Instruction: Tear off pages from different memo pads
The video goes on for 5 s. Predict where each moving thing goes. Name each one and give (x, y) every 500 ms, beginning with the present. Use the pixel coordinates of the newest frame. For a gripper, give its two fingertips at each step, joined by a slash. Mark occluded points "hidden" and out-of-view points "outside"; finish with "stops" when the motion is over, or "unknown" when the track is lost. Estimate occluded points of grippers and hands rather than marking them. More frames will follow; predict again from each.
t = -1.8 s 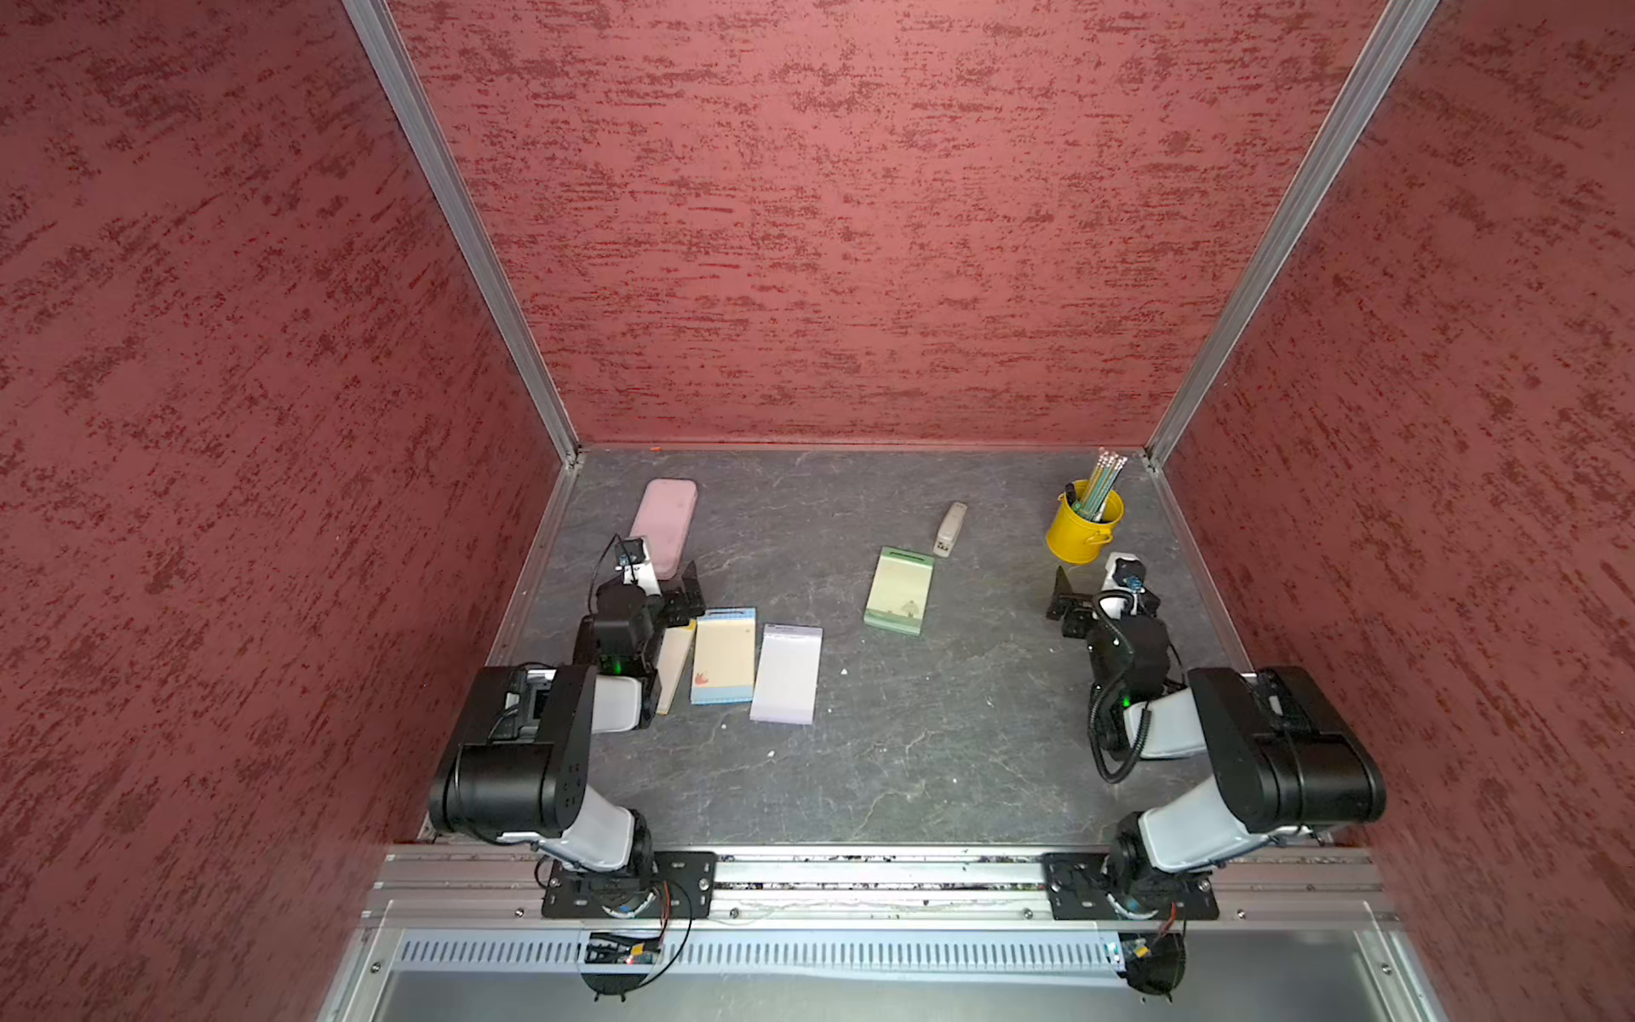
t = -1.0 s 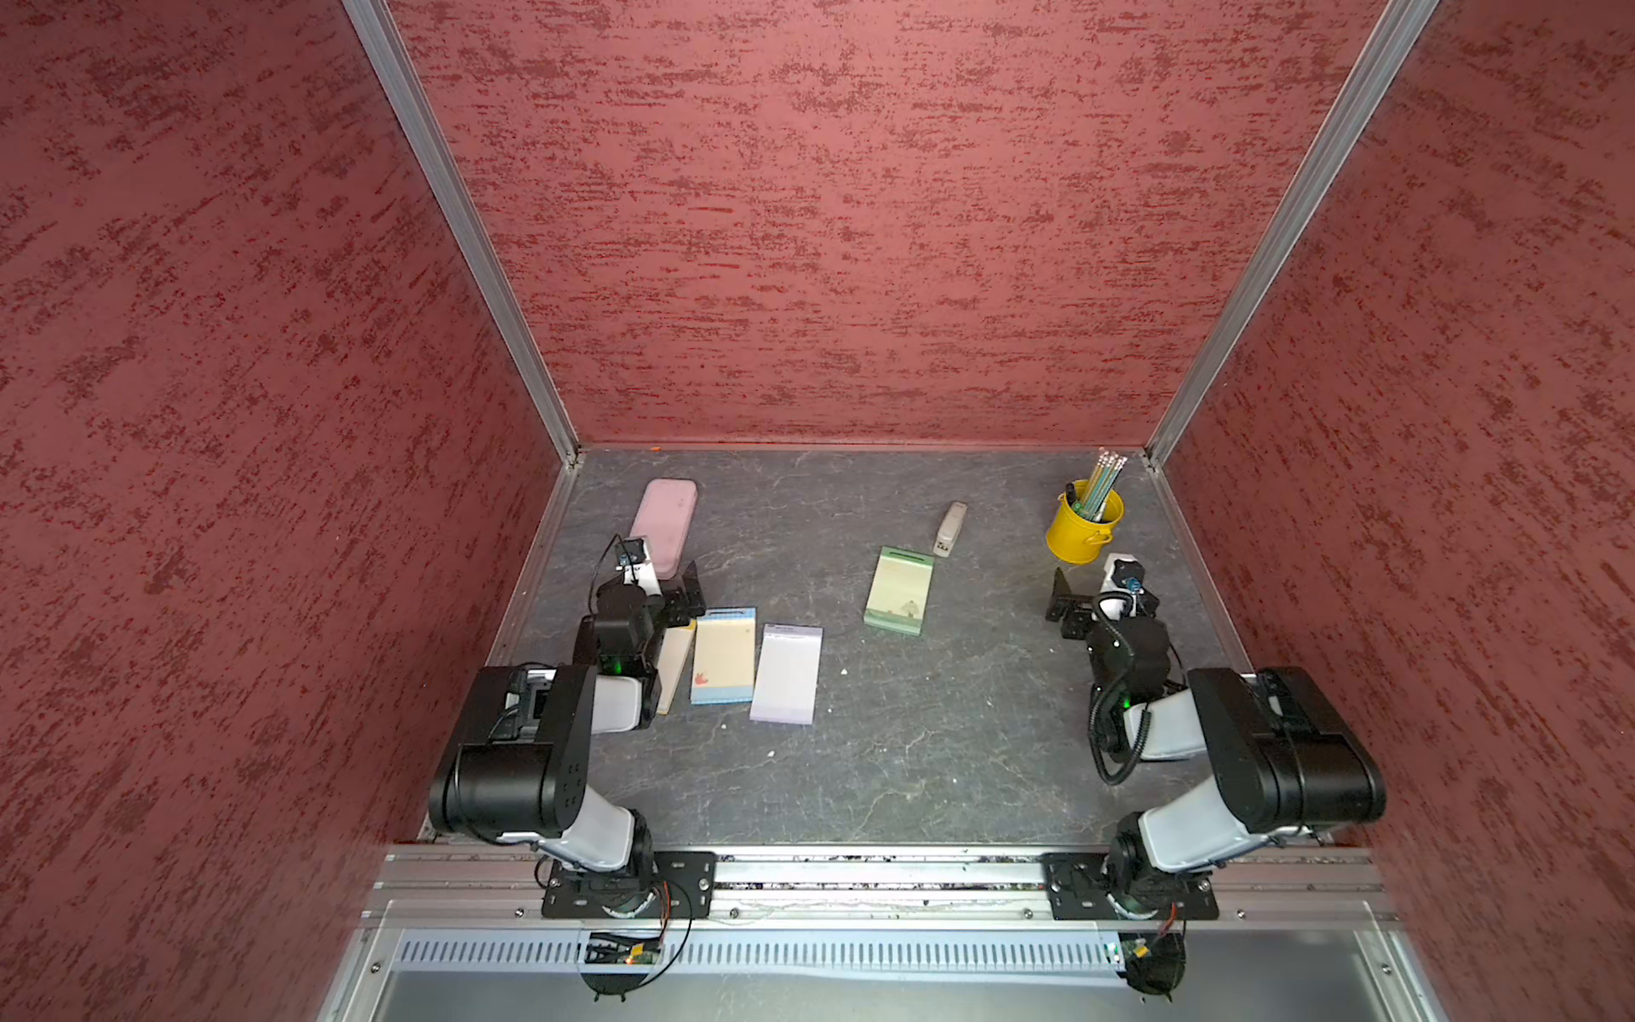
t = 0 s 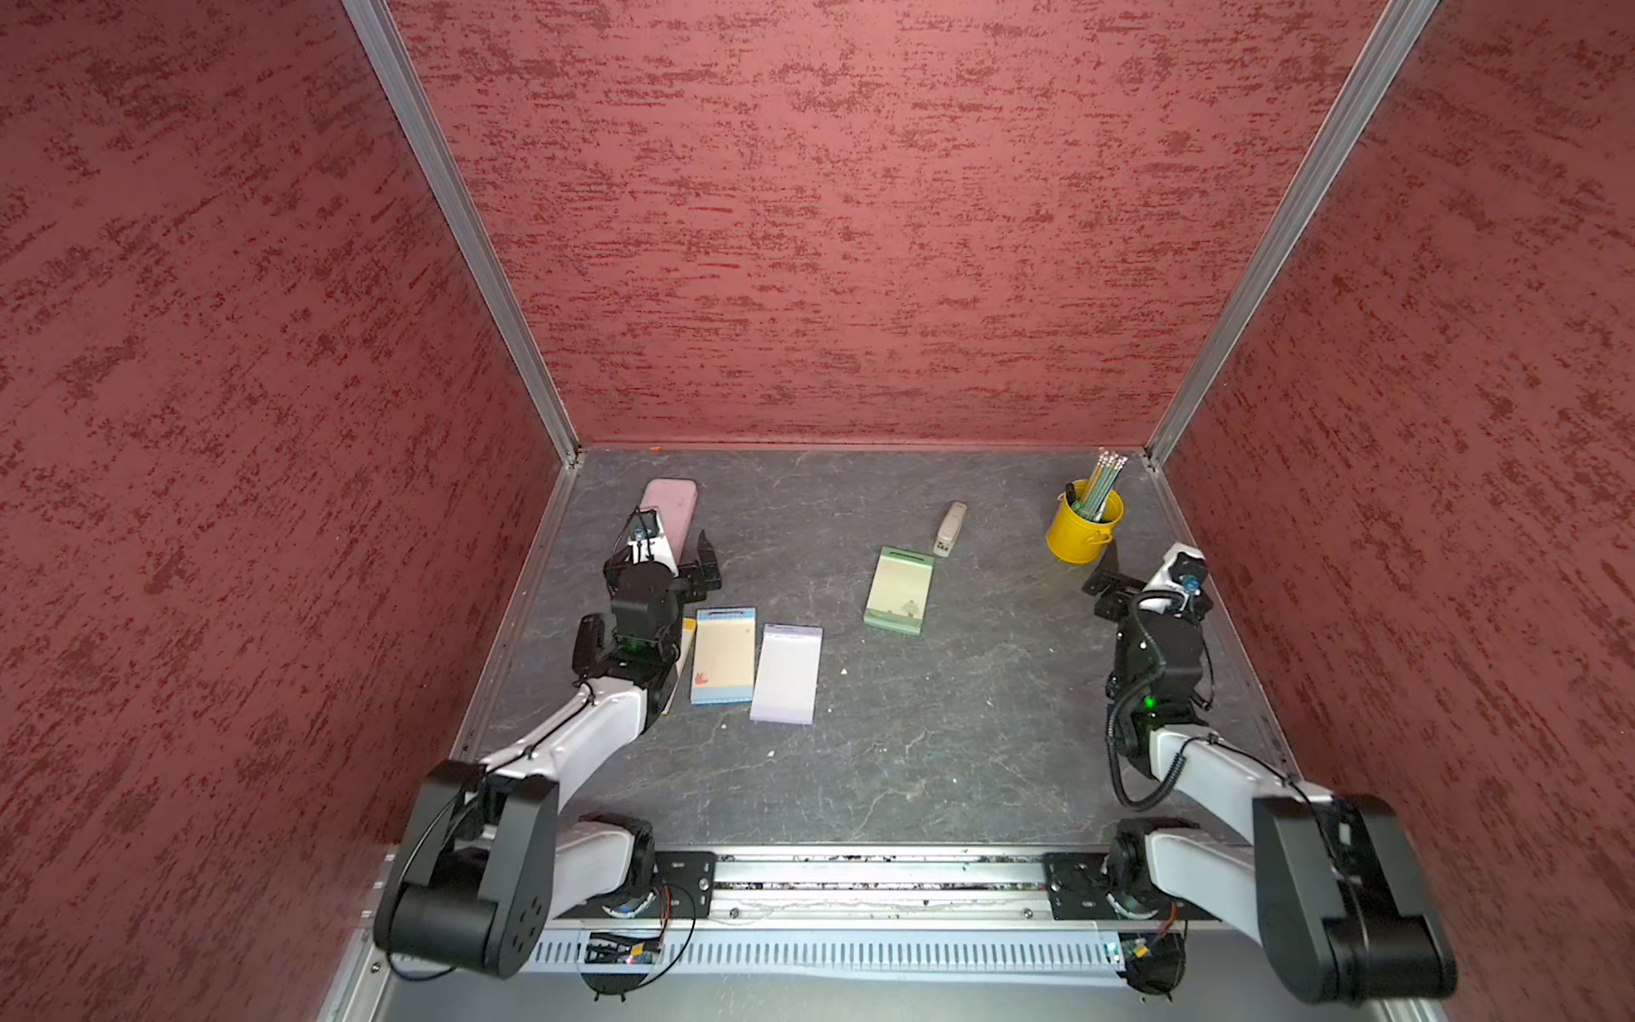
robot's left gripper: (636, 545)/(700, 536) (638, 554)/(684, 527) (774, 577)/(815, 567) (836, 586)/(879, 577) (839, 591)/(881, 582) (844, 586)/(881, 576) (862, 600)/(894, 592) (873, 608)/(898, 602) (873, 608)/(897, 602) (876, 610)/(898, 603) (832, 599)/(861, 582)
robot's right gripper: (1113, 545)/(1179, 568) (1093, 528)/(1146, 558) (993, 575)/(1014, 586) (956, 564)/(981, 579) (946, 573)/(972, 590) (944, 575)/(967, 591) (927, 584)/(943, 597) (915, 584)/(927, 593) (913, 582)/(923, 590) (913, 586)/(917, 591) (911, 584)/(911, 584)

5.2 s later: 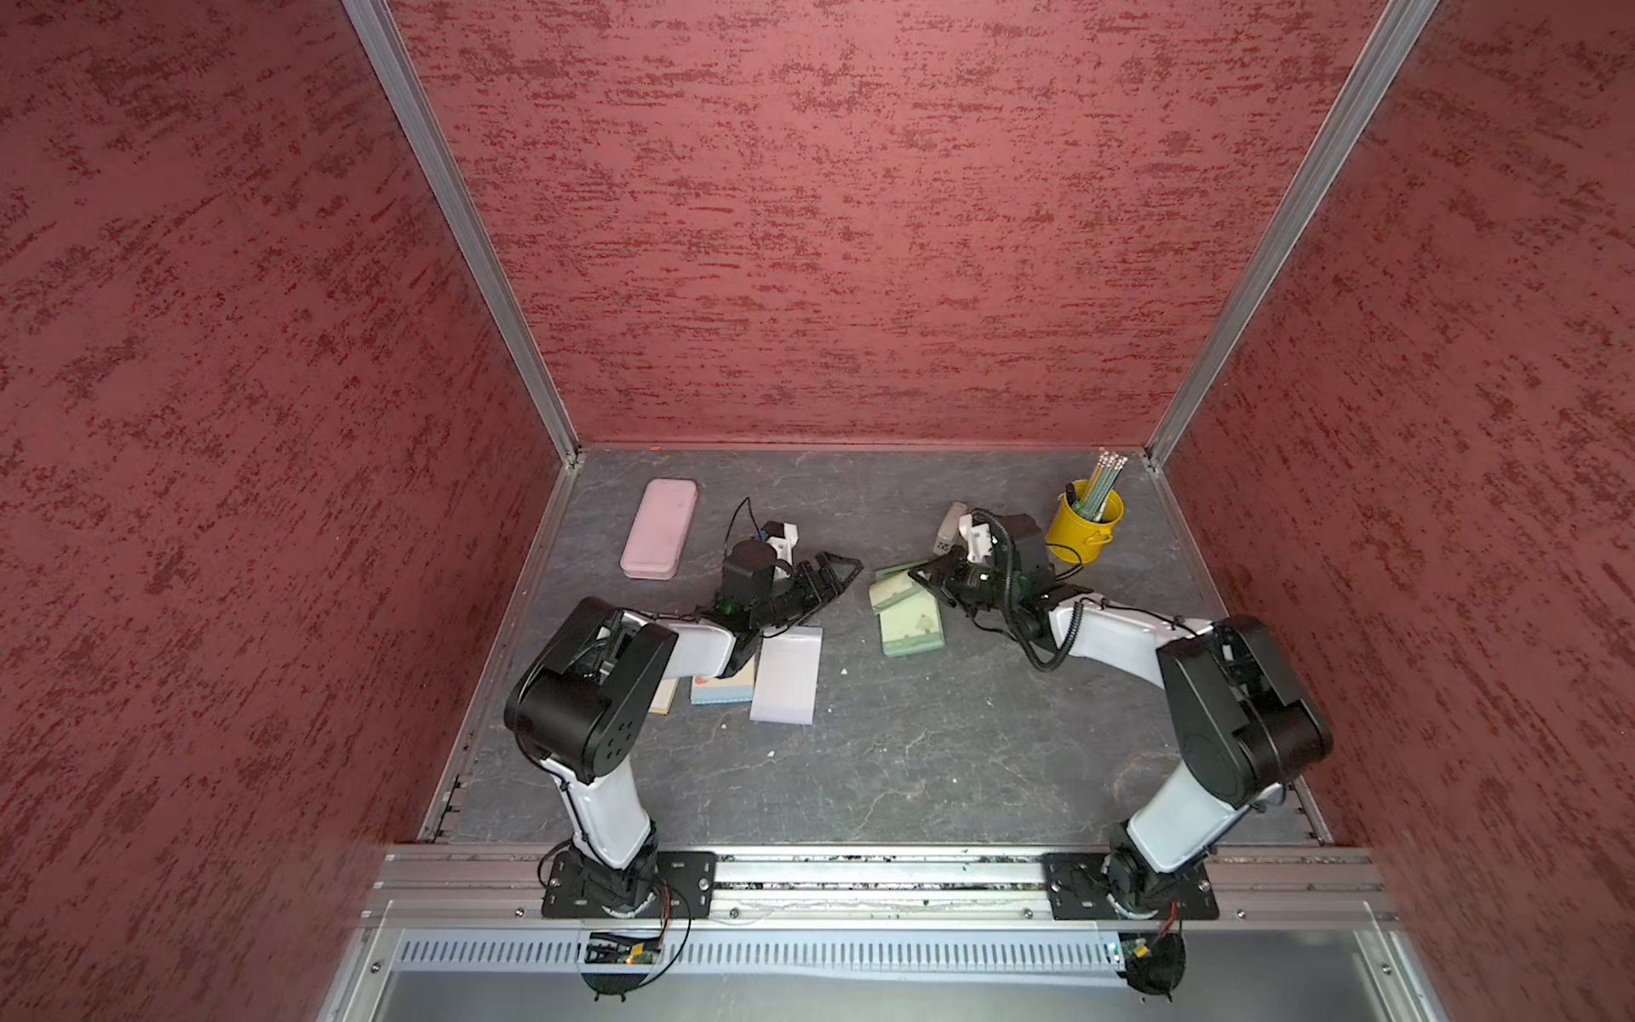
pale green memo page: (902, 593) (904, 610) (902, 621) (899, 631) (899, 629) (896, 628) (891, 623) (886, 622) (876, 609) (873, 592) (876, 586)
robot's left gripper: (832, 588)/(860, 566) (852, 592)/(880, 569) (864, 643)/(903, 626) (873, 665)/(900, 652) (878, 664)/(896, 654) (881, 666)/(895, 658) (881, 666)/(894, 659) (878, 666)/(895, 657) (809, 605)/(837, 581) (824, 599)/(847, 577) (844, 579)/(853, 567)
robot's right gripper: (910, 572)/(910, 572) (912, 585)/(912, 585) (932, 627)/(950, 636) (924, 642)/(930, 645) (918, 637)/(935, 644) (926, 649)/(931, 651) (908, 635)/(915, 639) (904, 643)/(905, 645) (890, 616)/(891, 617) (887, 584)/(888, 586) (890, 591)/(891, 592)

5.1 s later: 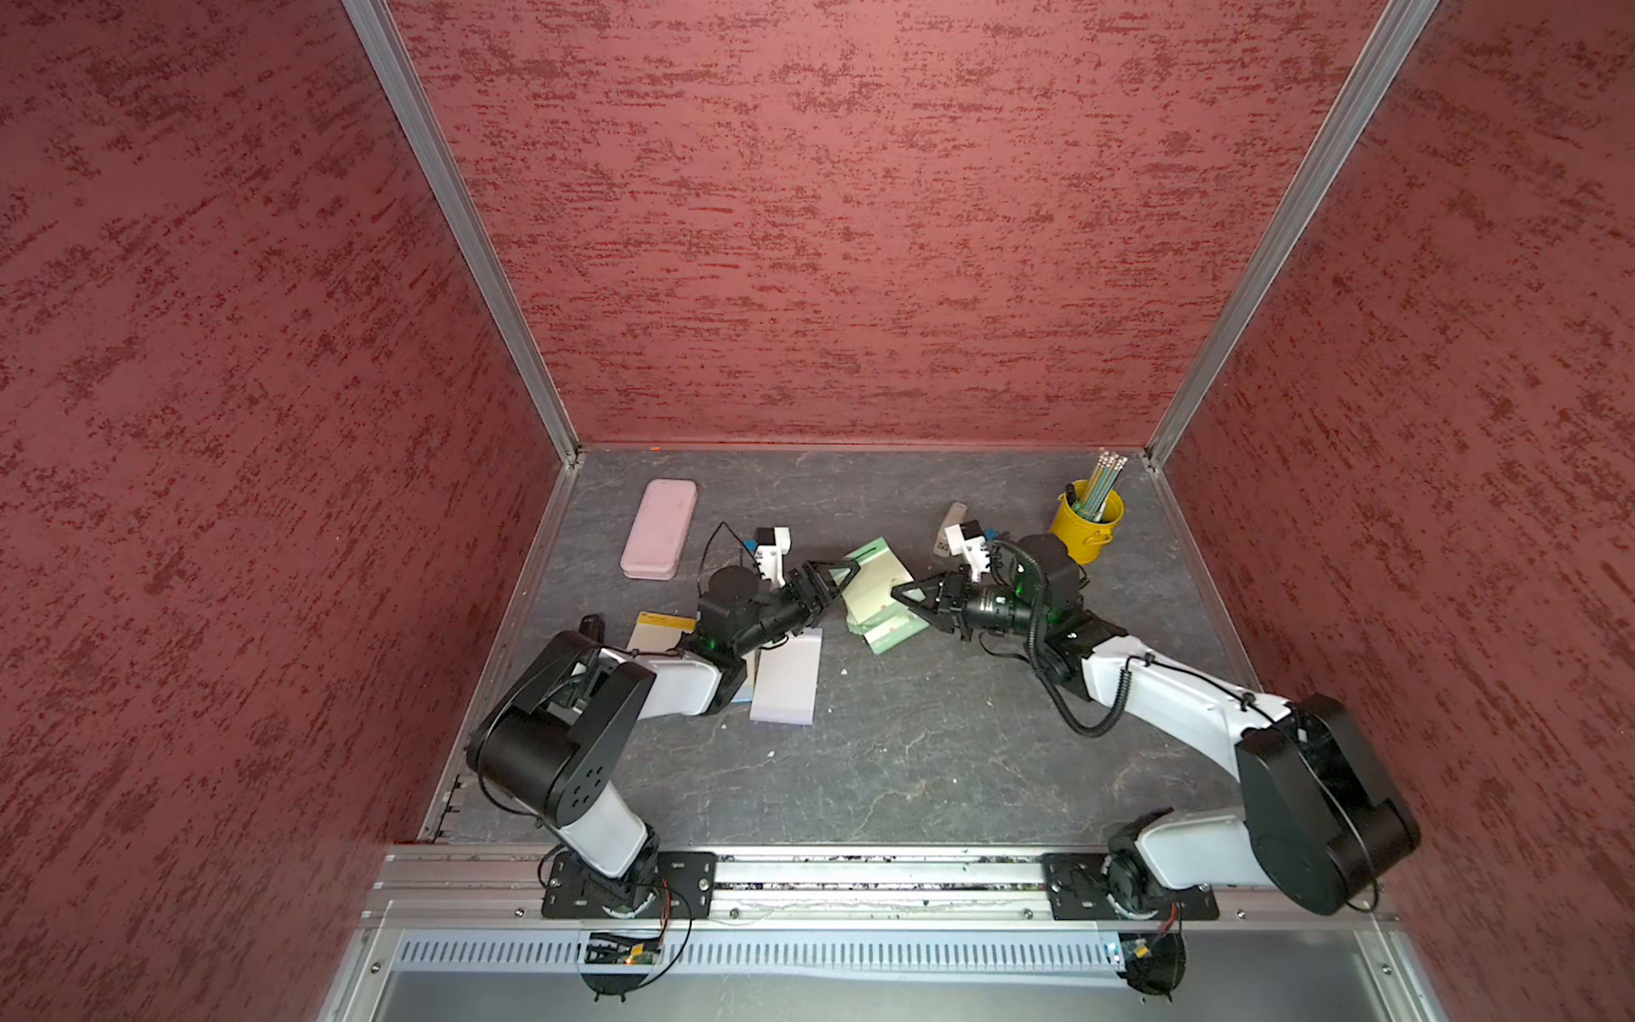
pale green memo page: (876, 585) (874, 581) (871, 581) (870, 588) (861, 594) (851, 599) (852, 607) stops
robot's left gripper: (844, 581)/(856, 565) (830, 593)/(846, 573) (839, 570)/(848, 558) (843, 561)/(848, 554) (843, 560)/(845, 557) (827, 553)/(830, 549) (851, 563)/(856, 562) (847, 566)/(852, 566) (846, 567)/(851, 566) (854, 567)/(860, 567) (861, 568)/(867, 569)
robot's right gripper: (891, 592)/(892, 594) (888, 584)/(889, 586) (888, 588)/(889, 590) (889, 597)/(890, 599) (890, 605)/(891, 606) (908, 618)/(932, 617) (872, 649)/(899, 616) (855, 657)/(882, 616) (853, 672)/(877, 633) (858, 667)/(870, 647) (863, 649)/(871, 640)

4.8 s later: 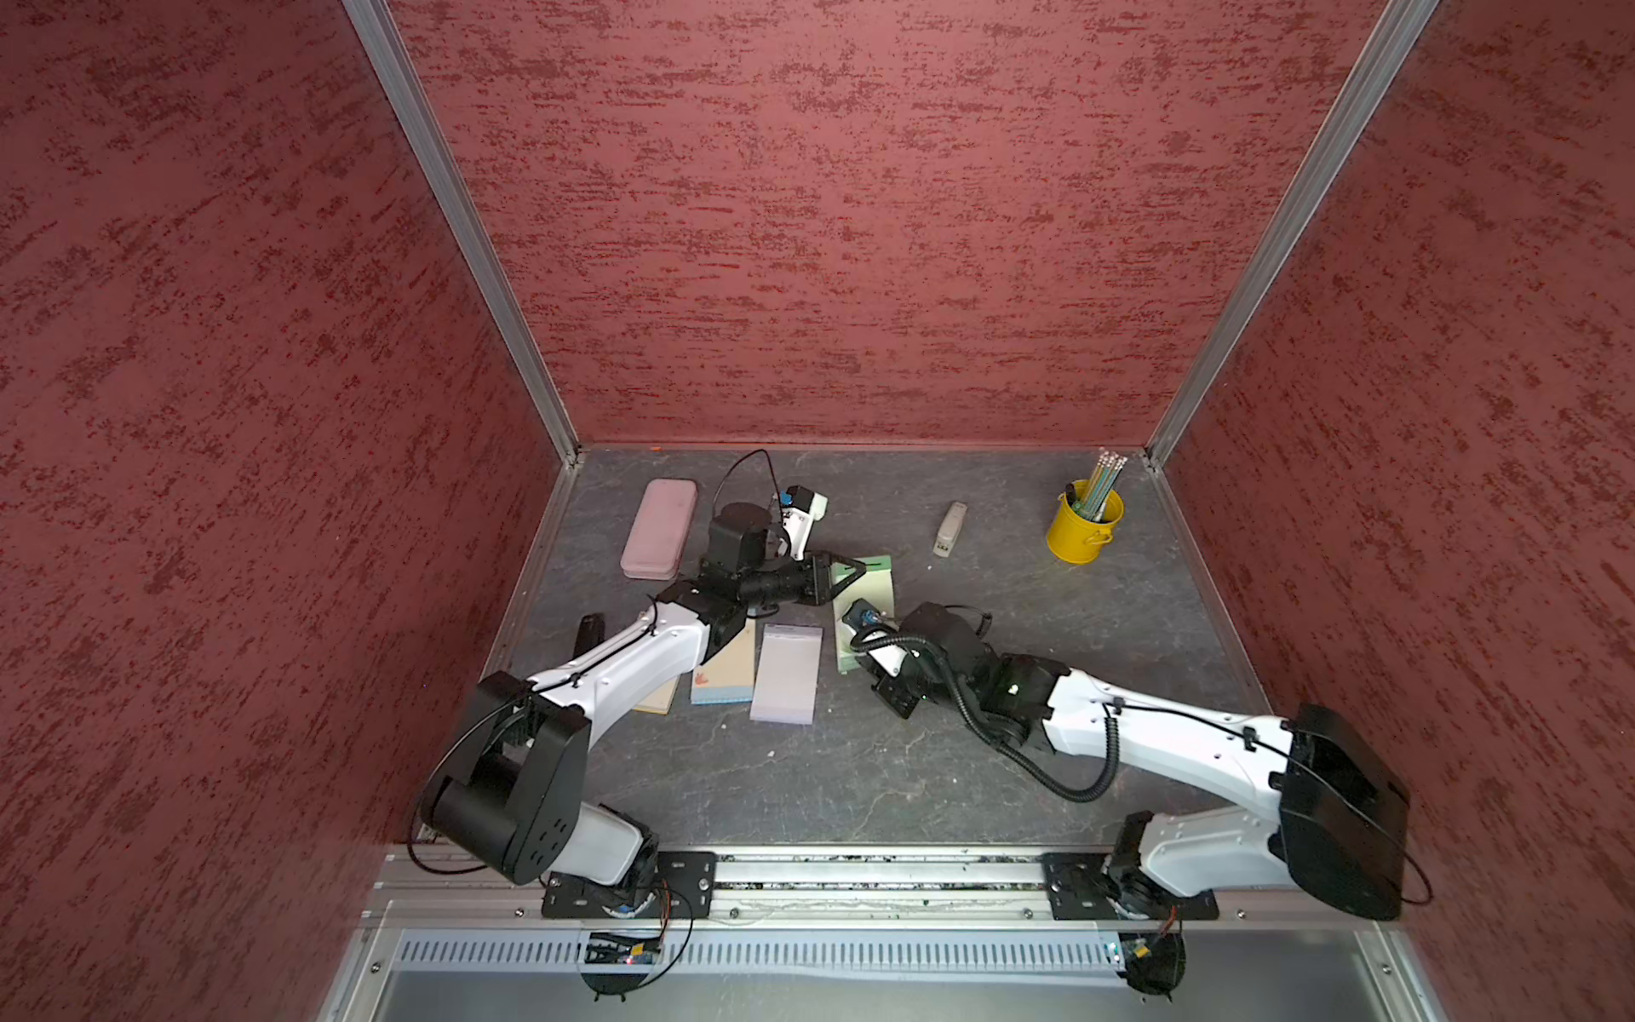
green memo pad: (863, 613) (862, 610) (861, 609) (861, 613) (830, 598) (838, 598) (858, 611) stops
pale green memo page: (863, 613) (862, 610) (861, 609) (861, 613) (830, 598) (838, 598) (858, 611) stops
robot's left gripper: (857, 568)/(863, 569) (855, 565)/(860, 565) (859, 565)/(864, 566) (857, 567)/(863, 568) (824, 556)/(830, 556) (833, 554)/(838, 556) (854, 564)/(860, 566) (858, 564)/(865, 566) (860, 564)/(866, 566) (836, 560)/(842, 560) (841, 563)/(847, 563)
robot's right gripper: (860, 659)/(868, 646) (865, 640)/(866, 640) (860, 641)/(860, 641) (852, 645)/(862, 635) (851, 625)/(874, 603) (876, 620)/(904, 598) (853, 663)/(881, 632) (850, 667)/(876, 638) (856, 653)/(879, 632) (861, 647)/(884, 628) (843, 651)/(868, 629)

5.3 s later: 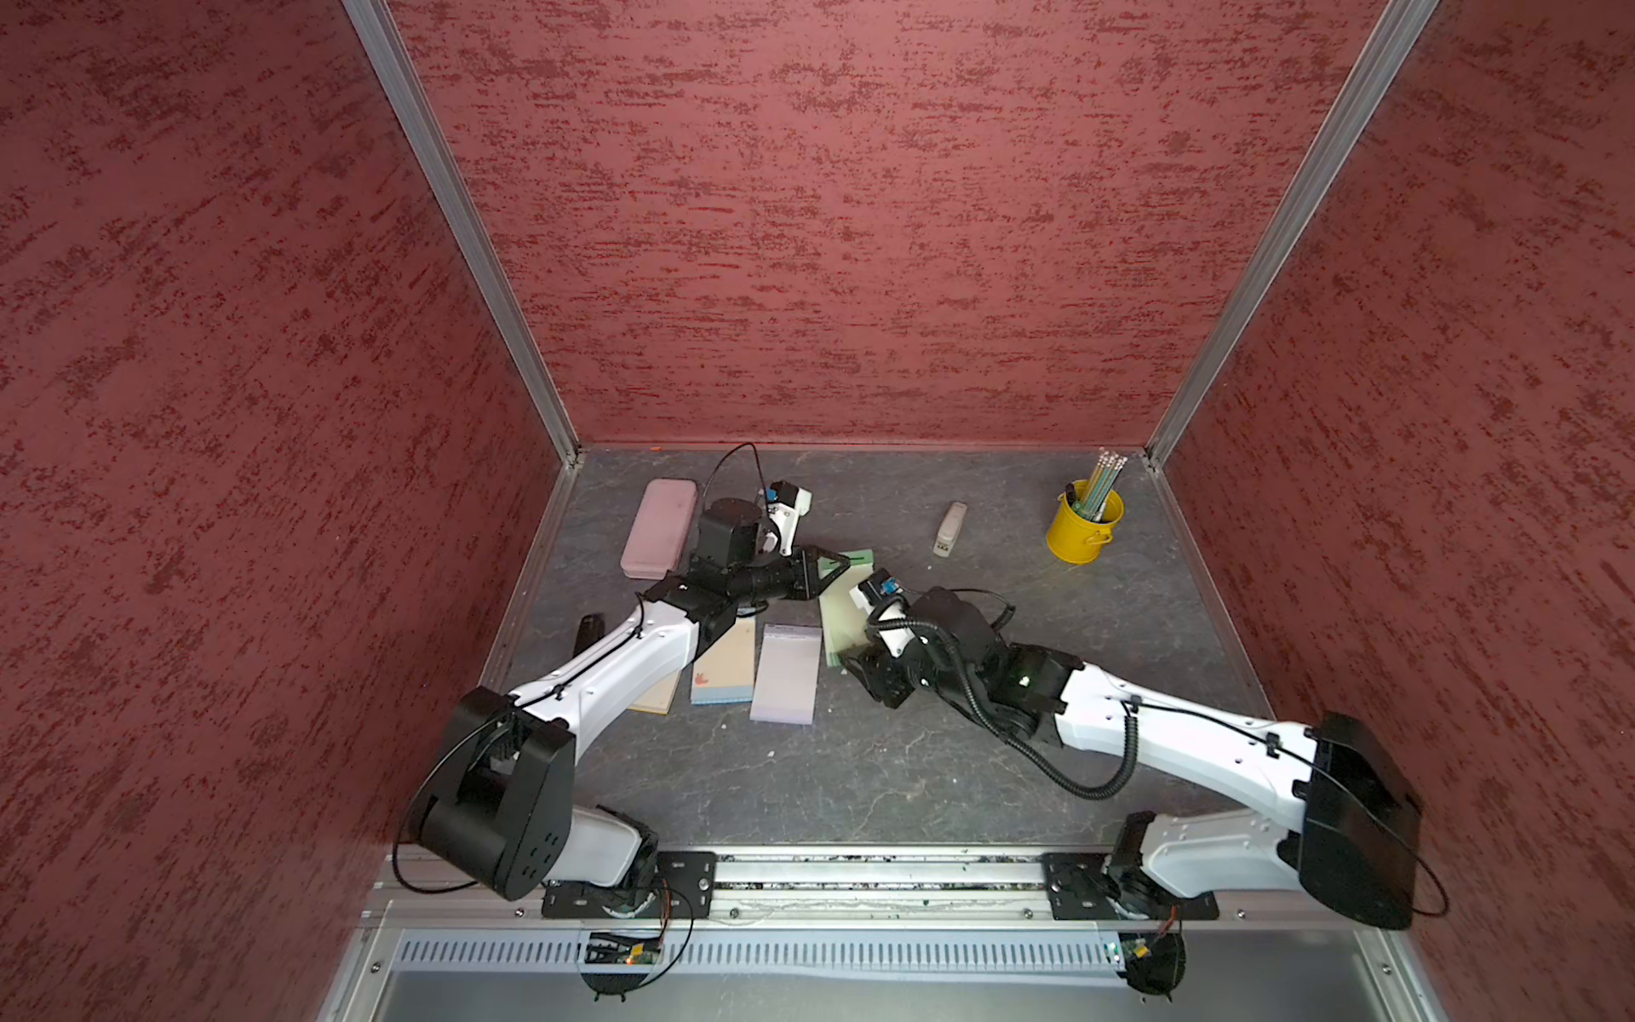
green memo pad: (851, 608) (851, 610) (854, 612) (855, 618) (856, 621) (854, 620) (856, 628) (863, 641) (871, 641) stops
pale green memo page: (851, 608) (851, 608) (854, 609) (857, 614) (858, 616) (857, 614) (861, 621) (870, 633) (877, 632) stops
robot's left gripper: (840, 563)/(847, 563) (842, 564)/(848, 564) (843, 566)/(849, 566) (850, 573)/(856, 573) (849, 575)/(856, 576) (849, 575)/(855, 575) (841, 568)/(857, 568) (806, 582)/(833, 586) (829, 649)/(864, 668) (839, 635)/(872, 651) (853, 634)/(875, 643)
robot's right gripper: (840, 660)/(864, 638) (840, 664)/(862, 644) (852, 647)/(865, 637) (867, 628)/(867, 628) (861, 632)/(878, 618) (865, 630)/(869, 627) (877, 621)/(877, 621) (881, 607)/(881, 607) stops

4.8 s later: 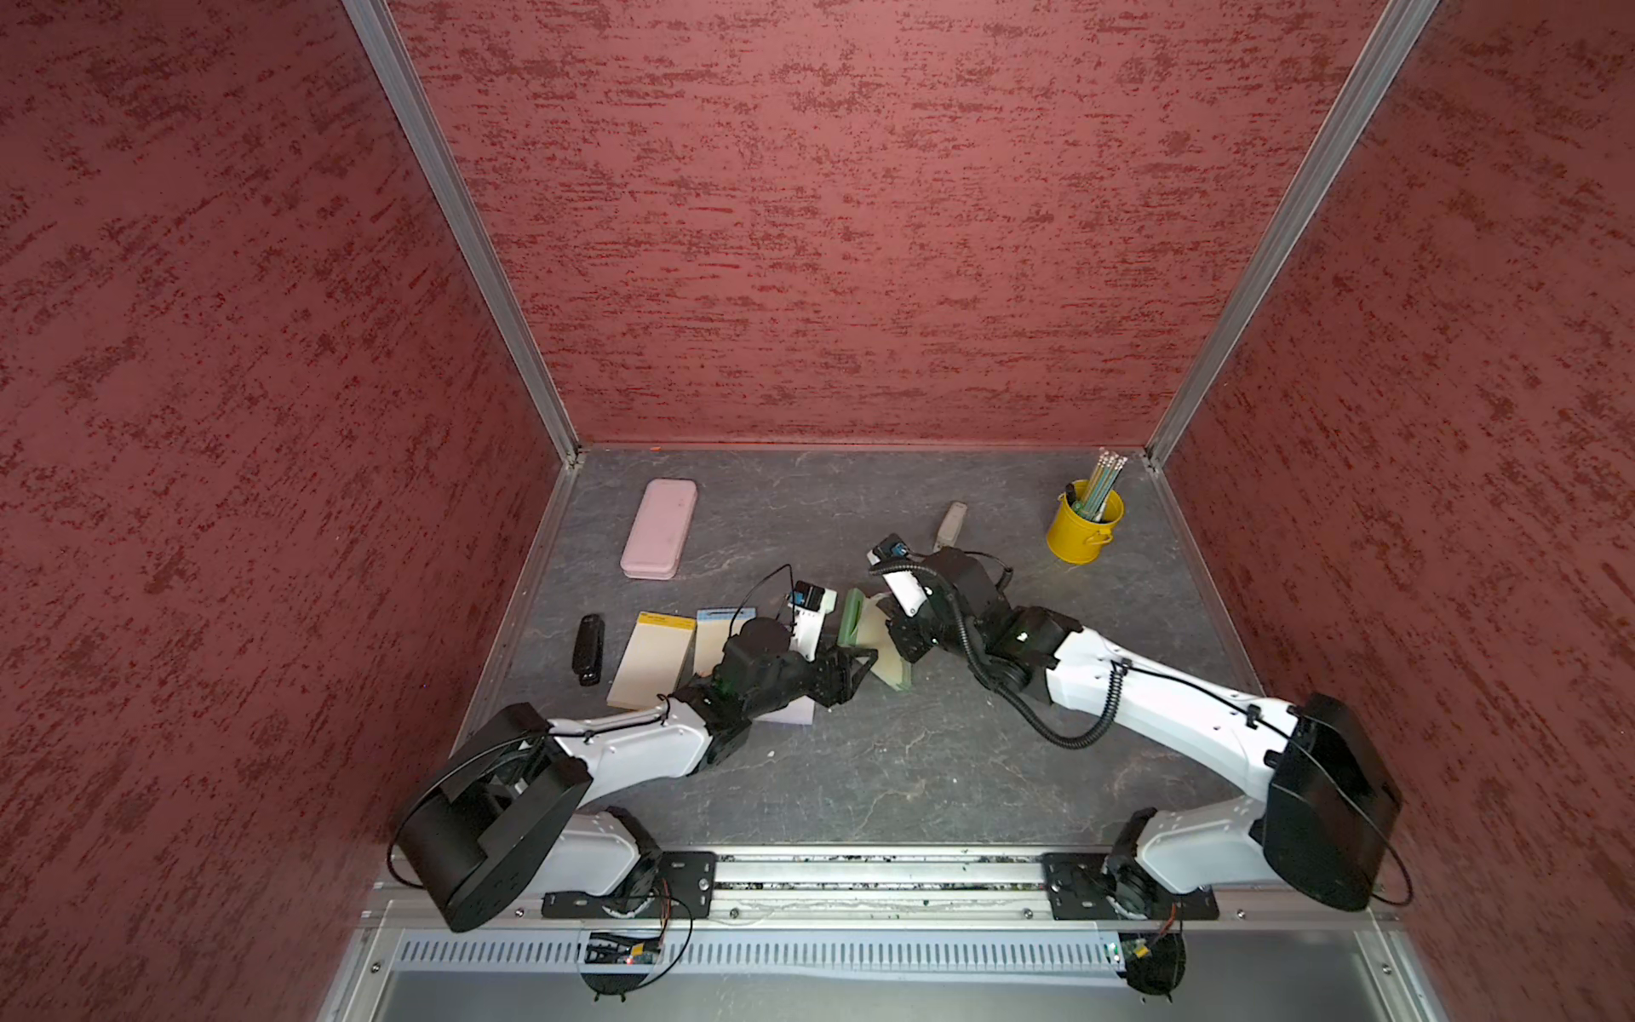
green memo pad: (876, 639) (886, 636) (887, 634) (891, 640) (884, 643) (911, 612) (1007, 631) stops
pale green memo page: (881, 629) (892, 623) (892, 620) (896, 617) (912, 576) (1001, 521) (1055, 503) hidden (1094, 677) stops
robot's left gripper: (845, 640)/(875, 654) (857, 633)/(876, 640) (857, 637)/(876, 644) (859, 634)/(866, 636) (854, 635)/(860, 638) (848, 595)/(854, 595) (977, 603)/(983, 603) (965, 590)/(974, 591) (947, 594)/(974, 601) (853, 559)/(906, 580) (744, 630)/(783, 623)
robot's right gripper: (887, 602)/(887, 602) (888, 599)/(888, 599) (892, 596)/(892, 596) (893, 594)/(893, 594) (928, 565)/(928, 565) (1020, 532)/(1020, 532) (1070, 530)/(1070, 530) (1100, 622)/(1100, 622) (1056, 663)/(1088, 672) (1002, 616)/(1042, 629) (868, 645)/(892, 650)

